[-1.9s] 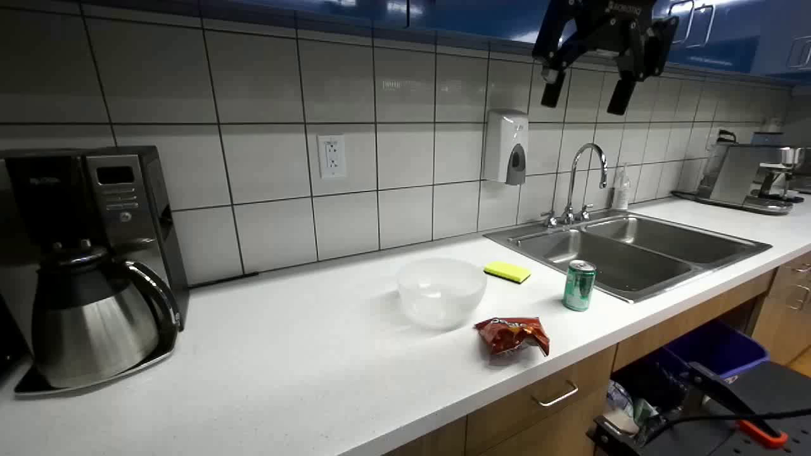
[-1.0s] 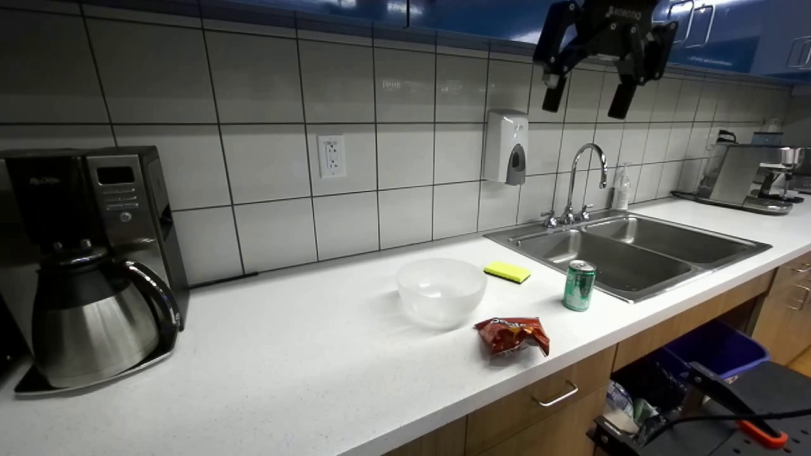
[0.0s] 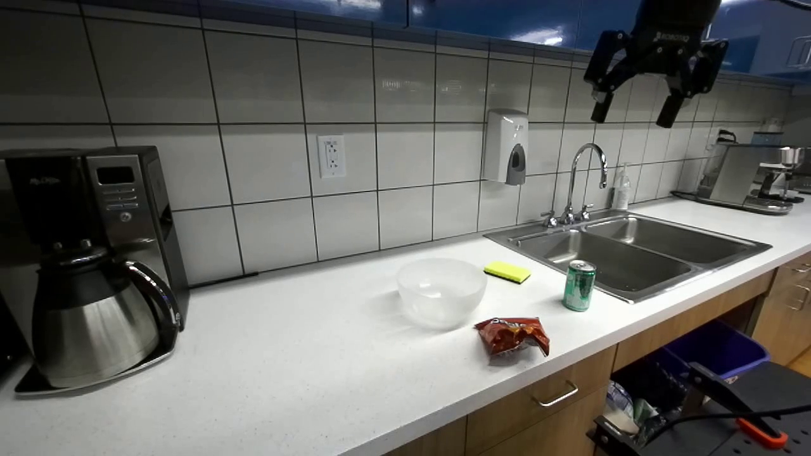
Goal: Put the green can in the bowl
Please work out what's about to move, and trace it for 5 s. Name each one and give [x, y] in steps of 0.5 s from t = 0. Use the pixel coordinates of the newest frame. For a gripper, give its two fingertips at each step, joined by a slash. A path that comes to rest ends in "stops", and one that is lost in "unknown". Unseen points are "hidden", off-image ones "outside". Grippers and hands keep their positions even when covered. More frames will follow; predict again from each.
gripper: [660, 125]/[601, 122] [688, 127]/[631, 120] [684, 161]/[629, 154] [668, 188]/[617, 182] [660, 207]/[610, 202] [657, 215]/[607, 210] [657, 217]/[607, 212] [658, 228]/[607, 223] [647, 232]/[600, 228] [625, 241]/[581, 236] [610, 254]/[569, 250]

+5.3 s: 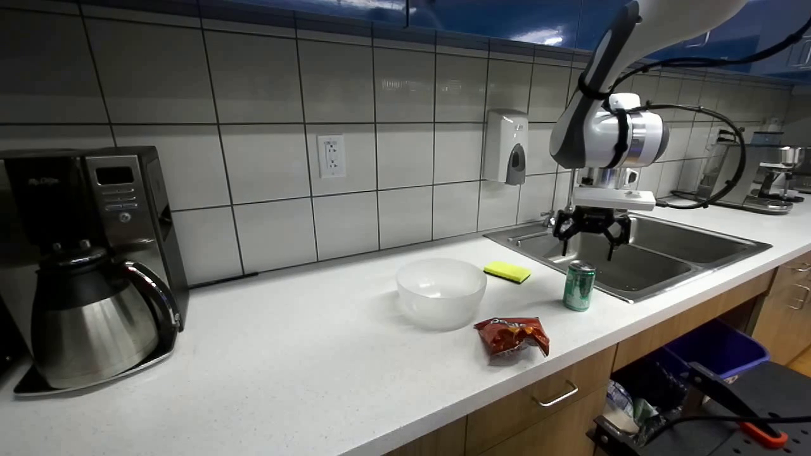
green soda can: [579, 285] [579, 285] [579, 285] [580, 285] [581, 286] [579, 282] [570, 267] [562, 253] [546, 246] [527, 240] [504, 237]
gripper: [607, 260]/[566, 256] [599, 268]/[559, 265] [598, 275]/[558, 273] [602, 278]/[562, 275] [598, 288]/[570, 286] [597, 288]/[570, 286] [589, 274]/[563, 273] [577, 256]/[551, 256] [562, 246]/[537, 246] [541, 241]/[517, 243] [516, 237]/[493, 239]

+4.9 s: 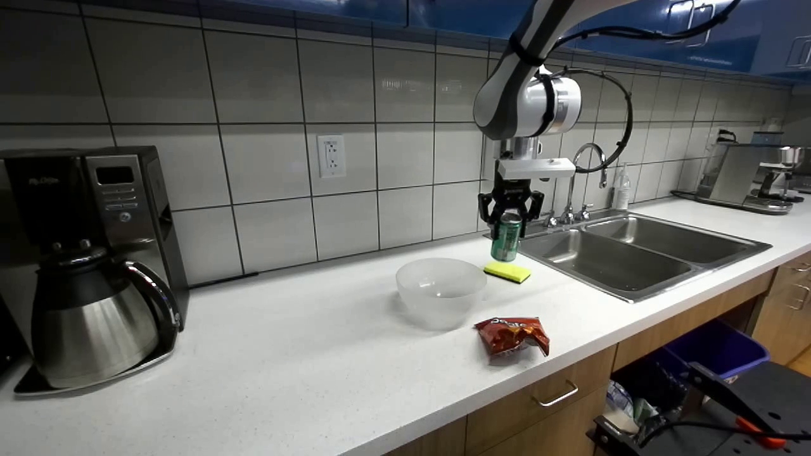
green soda can: [507, 237] [486, 239] [476, 248] [469, 258] [462, 269] [455, 282] stops
gripper: [520, 237]/[496, 240] [498, 237]/[474, 240] [486, 243]/[463, 246] [479, 255]/[458, 260] [473, 266]/[453, 272] [467, 277]/[448, 283] [465, 283]/[447, 289] [467, 277]/[441, 286] [466, 269]/[439, 278] [474, 243]/[446, 251] [506, 222]/[478, 227]

